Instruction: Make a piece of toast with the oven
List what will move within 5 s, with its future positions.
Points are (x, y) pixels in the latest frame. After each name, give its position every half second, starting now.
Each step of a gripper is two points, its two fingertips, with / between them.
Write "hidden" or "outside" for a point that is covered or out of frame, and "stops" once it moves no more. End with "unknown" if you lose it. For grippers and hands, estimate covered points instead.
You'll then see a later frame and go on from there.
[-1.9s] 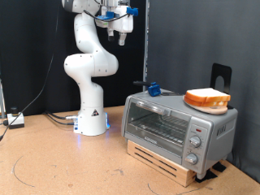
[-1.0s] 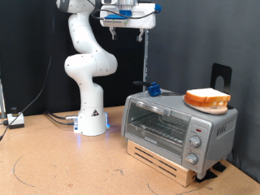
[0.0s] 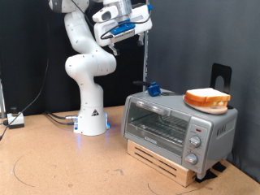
glass oven door with gray handle: (156, 127) (156, 127) (156, 127) (156, 127) (156, 127) (156, 127) (154, 129) (150, 132) (147, 136) (146, 138) (142, 144)
gripper: (119, 54)/(139, 47) (122, 61)/(138, 50) (120, 75)/(135, 62) (118, 89)/(134, 75) (120, 97)/(134, 83) (125, 112)/(140, 100) (124, 116)/(140, 104) (114, 126)/(132, 115) (111, 138)/(130, 127) (112, 140)/(131, 128) (101, 151)/(123, 142)

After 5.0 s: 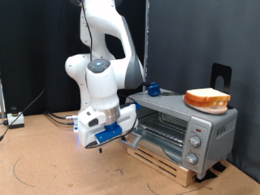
glass oven door with gray handle: (142, 144) (138, 152) (136, 158) (135, 162) stops
gripper: (101, 151)/(123, 142) (97, 163)/(119, 155) (94, 173)/(117, 165) (87, 181)/(110, 173) (82, 178)/(106, 168) (97, 161)/(116, 145) (104, 140)/(121, 121) (115, 127)/(127, 107) (133, 108)/(134, 89) (140, 99)/(138, 84) (152, 77)/(141, 66)

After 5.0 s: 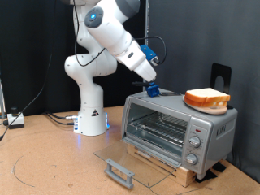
gripper: (152, 77)/(141, 66) (153, 67)/(140, 57) (159, 68)/(149, 59) (162, 64)/(153, 58) (152, 62)/(145, 58) (138, 63)/(132, 58) (136, 65)/(131, 60) (137, 68)/(131, 61) (143, 75)/(137, 69) (150, 81)/(142, 74) (153, 87)/(145, 81)

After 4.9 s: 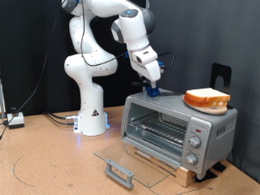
spatula with blue grip block: (154, 90) (154, 90) (154, 90) (154, 90) (152, 89) (150, 82) (146, 76) (139, 75) (123, 78) (114, 84) (120, 97)
gripper: (153, 86)/(144, 80) (156, 91)/(148, 85) (158, 93)/(149, 86) (157, 93)/(151, 87) (155, 92)/(151, 88) (153, 85)/(148, 81) (150, 77)/(146, 73) (140, 77)/(137, 73) (121, 81)/(121, 77) (111, 86)/(112, 82) (121, 100)/(122, 96)

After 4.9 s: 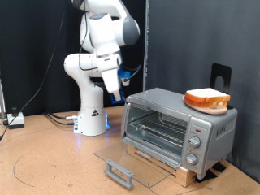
spatula with blue grip block: (119, 97) (124, 97) (133, 97) (141, 96) (146, 95) (152, 94) (157, 92) (160, 91) (164, 91) (170, 93) (175, 94)
gripper: (119, 99)/(120, 96) (124, 98)/(124, 95) (134, 100)/(132, 97) (142, 95)/(141, 91) (146, 97)/(144, 93) (152, 97)/(150, 92) (158, 95)/(155, 91) (160, 93)/(157, 89) (165, 93)/(162, 89) (170, 95)/(167, 92) (176, 97)/(173, 93)

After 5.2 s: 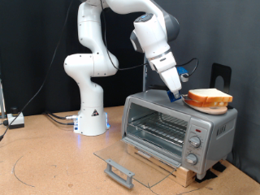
spatula with blue grip block: (176, 94) (180, 92) (181, 91) (173, 92) (158, 92) (146, 92) (126, 92) (109, 93) (98, 94) (96, 103) (97, 114)
slice of bread: (210, 95) (211, 94) (212, 91) (206, 93) (191, 93) (180, 91) (160, 90) (143, 91) (132, 91) (129, 100) (128, 112)
gripper: (177, 96)/(174, 93) (180, 94)/(178, 91) (181, 94)/(178, 90) (177, 94)/(175, 90) (163, 95)/(161, 91) (149, 96)/(148, 92) (127, 95)/(126, 92) (102, 95)/(102, 92) (96, 96)/(95, 93) (95, 106)/(93, 103) (95, 119)/(92, 115)

